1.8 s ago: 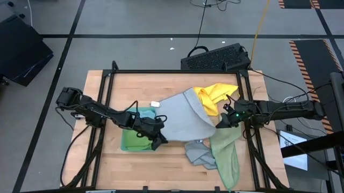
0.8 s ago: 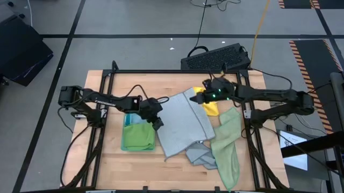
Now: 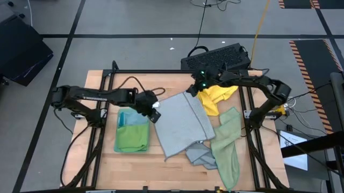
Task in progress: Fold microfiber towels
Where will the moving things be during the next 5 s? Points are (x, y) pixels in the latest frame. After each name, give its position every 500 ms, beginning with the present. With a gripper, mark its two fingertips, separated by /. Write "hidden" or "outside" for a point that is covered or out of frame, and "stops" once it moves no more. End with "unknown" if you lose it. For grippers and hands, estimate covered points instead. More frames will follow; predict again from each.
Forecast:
robot's left gripper: (157, 115)/(158, 116) (146, 97)/(151, 99) (148, 93)/(154, 95) (147, 93)/(154, 95) (153, 91)/(160, 92) (178, 85)/(183, 88) (189, 87)/(193, 91) (188, 87)/(191, 89) (191, 87)/(191, 88) (192, 86)/(192, 86) (193, 81)/(193, 81)
robot's right gripper: (186, 92)/(188, 90) (182, 90)/(184, 88) (185, 93)/(186, 90) (188, 92)/(189, 90) (191, 89)/(191, 89) (194, 88)/(194, 88) (195, 88)/(195, 88) (195, 88)/(195, 88) (195, 88)/(195, 88) (197, 86)/(198, 82) (193, 87)/(196, 82)

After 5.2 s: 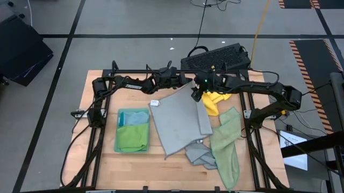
robot's left gripper: (192, 80)/(192, 80) (192, 80)/(192, 80) (190, 75)/(190, 75) (191, 74)/(191, 74) (191, 73)/(191, 73) (185, 72)/(187, 78) (187, 72)/(186, 81) (190, 76)/(189, 82) (191, 81)/(190, 84) (189, 83)/(189, 83) (188, 84)/(188, 84)
robot's right gripper: (192, 88)/(195, 83) (193, 90)/(196, 87) (198, 97)/(201, 95) (189, 87)/(194, 82) (191, 85)/(191, 85) (191, 86)/(191, 86) (190, 90)/(190, 90) (190, 91)/(190, 91) (190, 91)/(190, 91) (193, 94)/(194, 93) (197, 117)/(198, 113)

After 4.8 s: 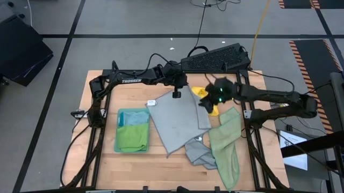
light grey microfiber towel: (178, 117) (178, 117) (178, 117) (178, 117) (178, 117) (177, 117) (178, 119) (200, 124) (188, 107) (181, 115) (180, 111)
robot's left gripper: (188, 84)/(188, 85) (188, 84)/(188, 84) (188, 84)/(188, 84) (188, 84)/(188, 84) (187, 85)/(187, 86) (186, 86)/(186, 86) (187, 93)/(187, 93) (186, 97)/(186, 97) (177, 96)/(177, 96) (173, 90)/(173, 90) (162, 85)/(162, 85)
robot's right gripper: (198, 104)/(200, 101) (199, 127)/(199, 122) (200, 130)/(200, 126) (197, 131)/(197, 127) (198, 129)/(198, 128) (199, 121)/(199, 121) (206, 110)/(206, 110) (223, 110)/(223, 110) (202, 89)/(202, 89) (204, 94)/(204, 94) (193, 81)/(193, 81)

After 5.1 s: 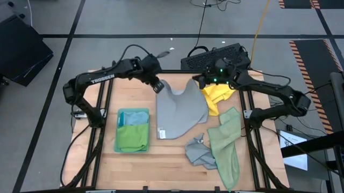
light grey microfiber towel: (181, 110) (175, 95) (183, 91) (181, 110) (179, 107) (178, 109) (178, 113) stops
robot's left gripper: (159, 82)/(159, 83) (159, 69)/(159, 69) (157, 75)/(157, 75) (160, 75)/(160, 75) (161, 79)/(162, 79) (159, 99)/(159, 99) (154, 108)/(154, 108) stops
robot's right gripper: (192, 78)/(192, 78) (194, 70)/(194, 70) (212, 71)/(212, 71) (200, 77)/(200, 77) (197, 79)/(197, 79) (204, 99)/(204, 99) (206, 112)/(206, 112) (206, 120)/(206, 120) (206, 125)/(206, 125) (205, 129)/(205, 129) (204, 128)/(205, 127)

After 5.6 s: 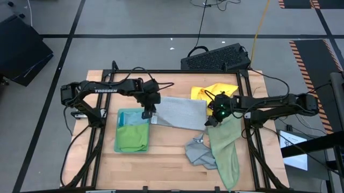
robot's left gripper: (156, 111)/(155, 113) (153, 102)/(154, 106) (151, 91)/(153, 94) (155, 89)/(159, 94) (153, 91)/(155, 98) (154, 91)/(156, 97) (154, 97)/(154, 100) (155, 100)/(155, 101) (156, 95)/(156, 101) (155, 100)/(155, 101) (163, 102)/(163, 103)
robot's right gripper: (204, 125)/(206, 124) (203, 124)/(205, 123) (202, 121)/(203, 121) (205, 116)/(206, 115) (205, 115)/(207, 114) (205, 112)/(206, 111) (199, 100)/(199, 99) (196, 95)/(197, 94) (197, 96)/(198, 95) (195, 96)/(196, 94) (176, 96)/(175, 93)

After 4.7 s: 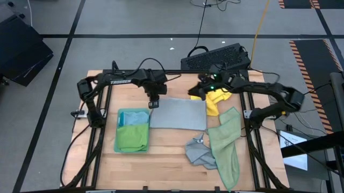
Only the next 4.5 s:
robot's left gripper: (158, 100)/(158, 100) (165, 105)/(165, 106) (166, 105)/(166, 106) (165, 104)/(166, 106) (154, 107)/(159, 115) (151, 111)/(155, 119) (154, 108)/(157, 115) (157, 110)/(159, 114) (159, 111)/(159, 111) (158, 115)/(158, 115)
robot's right gripper: (188, 94)/(188, 92) (169, 98)/(168, 94) (168, 107)/(165, 103) (166, 105)/(166, 105) (168, 99)/(168, 99) (169, 98)/(169, 98) (169, 98)/(169, 98) (169, 98)/(169, 98) (169, 97)/(169, 97) (175, 96)/(175, 96)

